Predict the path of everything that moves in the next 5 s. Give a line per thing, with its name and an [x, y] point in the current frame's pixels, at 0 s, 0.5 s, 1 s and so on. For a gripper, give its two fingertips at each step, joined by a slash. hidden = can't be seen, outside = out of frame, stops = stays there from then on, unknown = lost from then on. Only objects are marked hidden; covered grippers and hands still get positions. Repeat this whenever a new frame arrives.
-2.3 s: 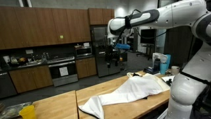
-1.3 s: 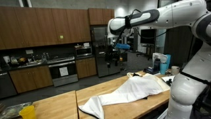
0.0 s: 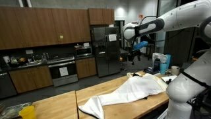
gripper: [139, 61]/[133, 65] [146, 64]/[139, 68] [142, 66]/[135, 69] [133, 72]/[125, 74] [130, 76]/[122, 77] [127, 78]/[119, 78] [127, 80]/[119, 79] [129, 81]/[120, 82] [131, 81]/[123, 82] stops

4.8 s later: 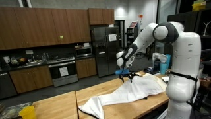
white cloth with black trim: [125, 93] [125, 93] [125, 93] [124, 93] [117, 94] [108, 97] [105, 98] [105, 100] stops
black cloth: [138, 87] [138, 87] [138, 87] [137, 87] [127, 88] [118, 90] [114, 91] stops
gripper: [131, 82]/[124, 82] [131, 83]/[125, 83] [130, 84]/[127, 84] [127, 84]/[127, 84] [117, 79]/[116, 79] [107, 75]/[106, 75] [101, 78]/[100, 78] [97, 82]/[95, 83] [98, 80]/[94, 83] [100, 73]/[92, 76] [113, 75]/[104, 80]

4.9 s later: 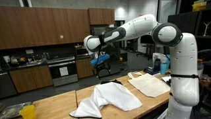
gripper: [110, 75]/[101, 79] [131, 75]/[122, 81] [136, 77]/[127, 83] [133, 80]/[126, 86] [128, 82]/[124, 88] [121, 88]/[117, 93] [115, 87]/[111, 93] [108, 83]/[103, 90] [111, 83]/[107, 90] [110, 83]/[108, 90] [113, 78]/[113, 85]

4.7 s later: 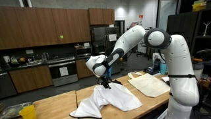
white cloth with black trim: [105, 100] [105, 100] [105, 100] [105, 100] [105, 100] [105, 100] [105, 100] [105, 100] [105, 100] [103, 100] [100, 101]
gripper: [111, 81]/[110, 88] [115, 77]/[114, 84] [118, 79]/[115, 85] [118, 82]/[116, 87] [117, 85]/[115, 90] [118, 84]/[117, 88] [117, 84]/[117, 88] [117, 87]/[117, 90] [117, 88]/[117, 89] [116, 87]/[116, 87] [108, 84]/[108, 84]

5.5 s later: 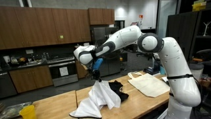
gripper: [101, 81]/[101, 82] [94, 85]/[94, 85] [93, 86]/[92, 88] [93, 81]/[92, 86] [95, 73]/[90, 79] [101, 77]/[94, 83] [104, 81]/[97, 86] [108, 83]/[103, 91] [115, 83]/[110, 91] [118, 83]/[113, 91] [115, 92]/[108, 97]

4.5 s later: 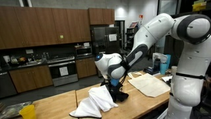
gripper: [118, 83]/[113, 91] [115, 91]/[108, 95] [114, 93]/[107, 97] [114, 93]/[107, 97] [114, 93]/[107, 97] [114, 93]/[107, 97] [111, 92]/[104, 94] [110, 87]/[102, 86] [105, 89]/[98, 86] [110, 102]/[101, 100] [112, 103]/[102, 105]

